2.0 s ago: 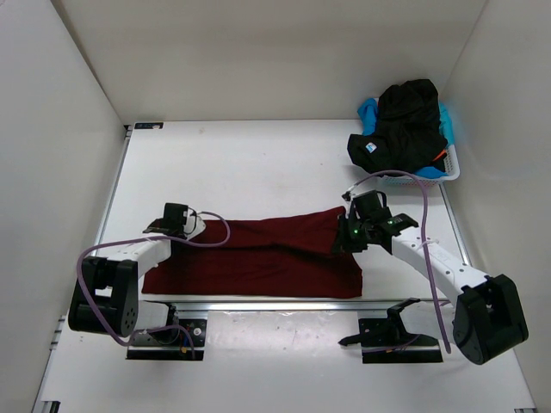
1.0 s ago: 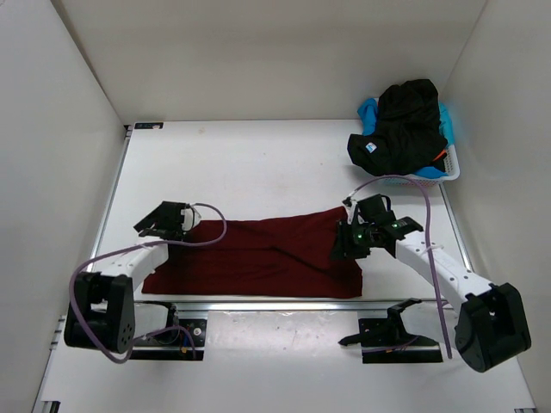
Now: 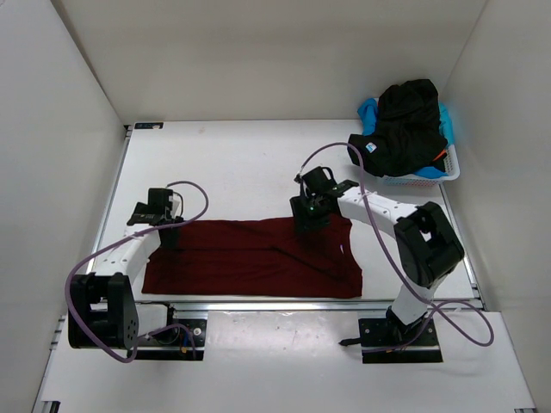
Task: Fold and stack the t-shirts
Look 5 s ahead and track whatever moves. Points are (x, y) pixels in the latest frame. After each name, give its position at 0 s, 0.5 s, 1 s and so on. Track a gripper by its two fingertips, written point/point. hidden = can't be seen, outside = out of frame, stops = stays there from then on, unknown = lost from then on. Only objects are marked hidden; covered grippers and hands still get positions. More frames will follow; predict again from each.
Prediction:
dark red t-shirt: (258, 256) (258, 256) (258, 256) (258, 256) (258, 256) (258, 256) (258, 256) (258, 255) (244, 230) (236, 227) (235, 228)
robot's left gripper: (134, 236)/(160, 244) (135, 238)/(161, 246) (135, 238)/(161, 247) (135, 239)/(161, 248) (133, 240)/(159, 249) (136, 219)/(163, 222) (148, 222)/(172, 221) (162, 229)/(162, 229) (147, 240)/(147, 240) (135, 247)/(149, 248) (140, 250)/(147, 251)
robot's right gripper: (296, 233)/(309, 230) (296, 237)/(303, 235) (295, 239)/(297, 238) (285, 259)/(288, 258) (281, 265)/(287, 262) (336, 203)/(355, 206) (331, 211)/(357, 215) (344, 216)/(346, 216) (307, 158)/(309, 158) (319, 162)/(338, 160) (332, 213)/(350, 217)

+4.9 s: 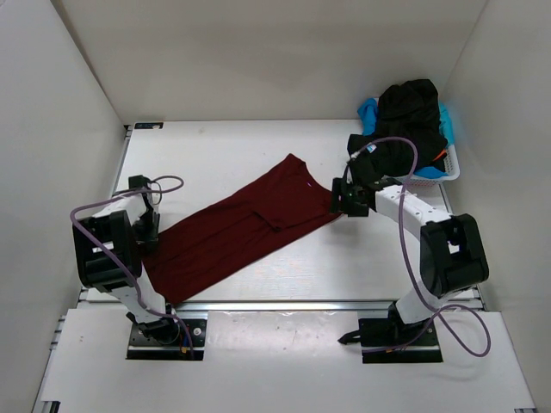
dark red t-shirt: (235, 228) (234, 228) (244, 211) (253, 202) (254, 205) (253, 205) (253, 205) (253, 205) (253, 205) (254, 206) (271, 210)
robot's left gripper: (138, 249)/(148, 250) (144, 255)/(144, 255) (166, 249)/(166, 249) (197, 262)/(198, 263) (189, 259)/(201, 264) (163, 250)/(176, 251) (164, 248)/(179, 249) (169, 247)/(184, 249) (169, 247)/(184, 250) (172, 246)/(187, 250) (219, 241)/(233, 250)
robot's right gripper: (330, 211)/(348, 214) (329, 209)/(335, 211) (308, 149)/(310, 149) (314, 138)/(330, 139) (297, 188)/(318, 183) (262, 275)/(279, 269) (252, 279)/(271, 279) (247, 279)/(265, 279) (246, 280)/(259, 281) (260, 282)/(261, 282) (315, 280)/(325, 284)

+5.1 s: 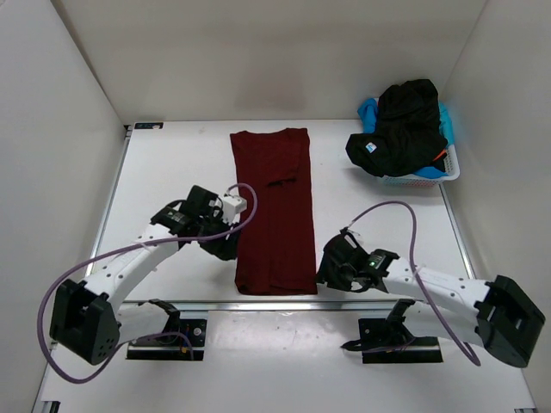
dark red t-shirt: (275, 211) (275, 211) (275, 211) (275, 211) (275, 211) (275, 210) (275, 204) (274, 185) (274, 180) (275, 177) (275, 174)
robot's left gripper: (223, 248)/(236, 256) (225, 279)/(240, 280) (234, 279)/(243, 280) (240, 283)/(243, 283) (239, 287)/(245, 288) (240, 289)/(242, 289) (244, 277)/(245, 277) (245, 217)/(246, 216) (244, 189)/(245, 188) (241, 186)/(242, 185) (245, 183)/(245, 182)
robot's right gripper: (316, 279)/(328, 283) (315, 278)/(329, 280) (313, 282)/(326, 284) (312, 282)/(322, 284) (310, 285)/(320, 286) (312, 288)/(315, 289) (314, 275)/(316, 275) (305, 209)/(307, 209) (309, 175)/(311, 175) (304, 170)/(305, 169) (304, 164)/(306, 164)

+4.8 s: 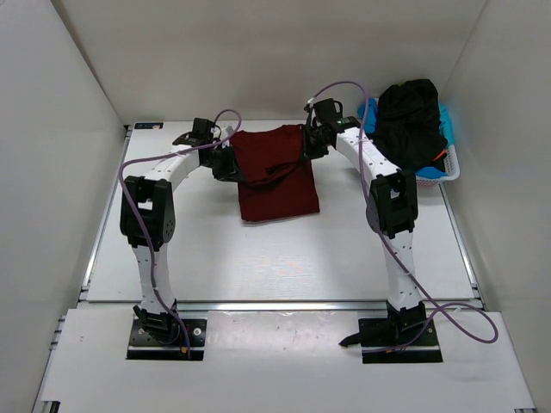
dark red t-shirt: (275, 174) (275, 173) (275, 173) (275, 173) (275, 173) (275, 173) (275, 173) (274, 173) (274, 174) (269, 188) (263, 219)
robot's left gripper: (243, 181)/(244, 180) (246, 173)/(248, 173) (238, 176)/(250, 172) (221, 179)/(234, 175) (237, 213)/(249, 215) (236, 211)/(249, 214) (244, 213)/(257, 216) (248, 214)/(258, 217) (248, 216)/(249, 216) (236, 228)/(236, 229) (221, 265)/(222, 265)
robot's right gripper: (302, 160)/(303, 160) (307, 165)/(309, 165) (302, 156)/(311, 157) (310, 180)/(324, 179) (303, 194)/(320, 192) (303, 199)/(320, 199) (301, 204)/(317, 204) (299, 205)/(314, 206) (305, 208)/(309, 208) (306, 225)/(308, 226) (305, 262)/(307, 262)

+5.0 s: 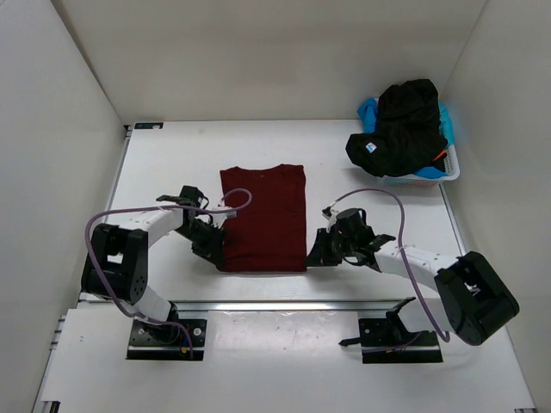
robot's left gripper: (221, 265)/(222, 265) (206, 256)/(219, 261) (219, 254)/(230, 256) (218, 256)/(226, 257) (220, 268)/(228, 268) (212, 264)/(228, 263) (220, 272)/(230, 270) (226, 274)/(228, 273) (224, 266)/(224, 266) (220, 265)/(220, 265) (223, 261)/(223, 261)
robot's right gripper: (305, 262)/(307, 262) (307, 270)/(320, 272) (305, 257)/(307, 257) (298, 255)/(299, 256) (298, 264)/(299, 264) (290, 251)/(305, 254) (292, 266)/(308, 271) (295, 270)/(298, 271) (294, 268)/(296, 269) (291, 273)/(293, 274) (291, 262)/(293, 262)

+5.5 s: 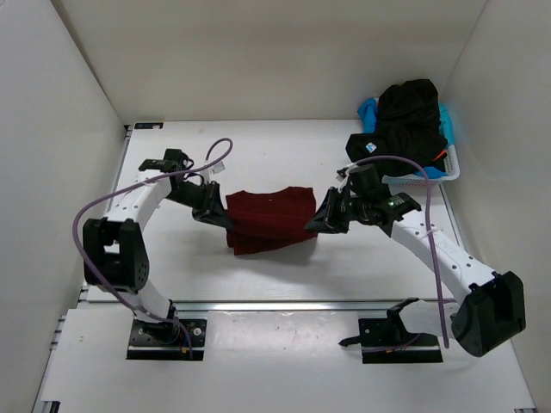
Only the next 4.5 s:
dark red t-shirt: (271, 219) (273, 215) (275, 208) (273, 204) (271, 203) (271, 203) (274, 204) (275, 203) (275, 200) (275, 199)
robot's left gripper: (230, 225)/(231, 225) (233, 210)/(233, 210) (233, 202)/(233, 201) (230, 193)/(232, 191) (213, 175)/(226, 172) (220, 185)/(235, 184) (230, 190)/(234, 190) (236, 182)/(239, 182) (242, 176)/(246, 176) (237, 181)/(246, 181)
robot's right gripper: (305, 228)/(307, 229) (303, 199)/(304, 200) (298, 179)/(300, 180) (296, 168)/(302, 173) (295, 159)/(308, 161) (286, 161)/(305, 160) (287, 179)/(305, 177) (289, 178)/(307, 175) (292, 188)/(310, 180) (297, 177)/(312, 173)

